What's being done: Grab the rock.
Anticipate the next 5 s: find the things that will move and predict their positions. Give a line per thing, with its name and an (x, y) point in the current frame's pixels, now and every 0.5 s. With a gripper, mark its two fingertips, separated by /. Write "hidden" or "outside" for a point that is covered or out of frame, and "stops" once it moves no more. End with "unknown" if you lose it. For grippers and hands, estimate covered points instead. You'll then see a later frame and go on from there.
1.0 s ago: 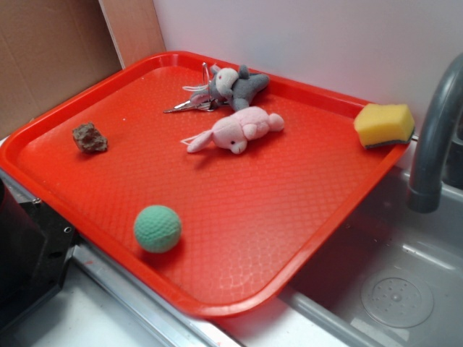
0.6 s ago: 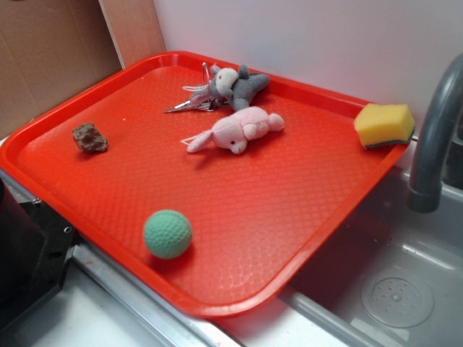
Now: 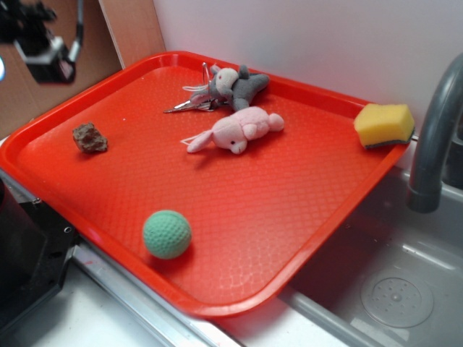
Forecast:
robot's right gripper: outside/(53, 80) (48, 127)/(95, 125) (64, 133)/(102, 134) (63, 134)/(84, 134) (15, 78)/(32, 80) (3, 77)/(44, 81) (53, 118)/(93, 128) (69, 151)/(97, 161) (59, 83)/(72, 88) (44, 65)/(65, 71) (69, 108)/(101, 123)

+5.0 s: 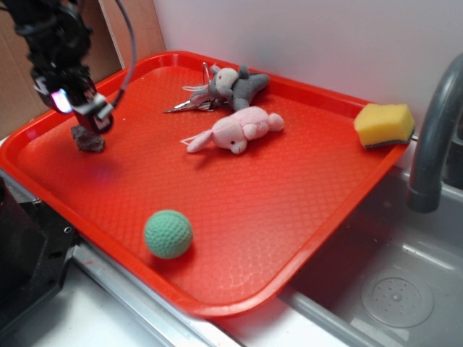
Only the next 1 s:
brown rock: (88, 137) (88, 134) (88, 118)
robot's right gripper: (69, 108)/(101, 123) (87, 139)/(115, 154) (87, 122)/(108, 133)

